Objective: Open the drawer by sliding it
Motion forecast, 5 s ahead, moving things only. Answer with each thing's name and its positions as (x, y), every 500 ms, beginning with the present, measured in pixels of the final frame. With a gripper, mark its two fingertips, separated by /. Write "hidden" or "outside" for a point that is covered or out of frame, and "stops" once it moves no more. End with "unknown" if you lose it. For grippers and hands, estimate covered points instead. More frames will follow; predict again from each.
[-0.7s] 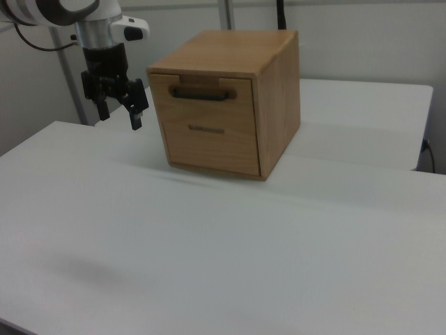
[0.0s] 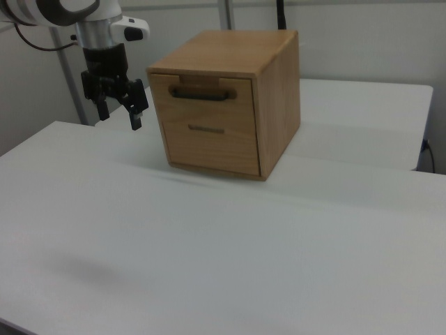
wooden drawer with black handle: (217, 93) (217, 93) (217, 93) (217, 93) (217, 93) (217, 93) (217, 93) (217, 93) (214, 96) (205, 105) (191, 118)
gripper: (137, 128)/(107, 120) (141, 123)/(112, 114) (161, 113)/(136, 100) (178, 110)/(166, 89) (189, 114)/(194, 86) (191, 106)/(195, 82) (194, 99)/(195, 90) (195, 103)/(196, 96) (195, 103)/(195, 97) (184, 113)/(184, 107) (157, 139)/(158, 133)

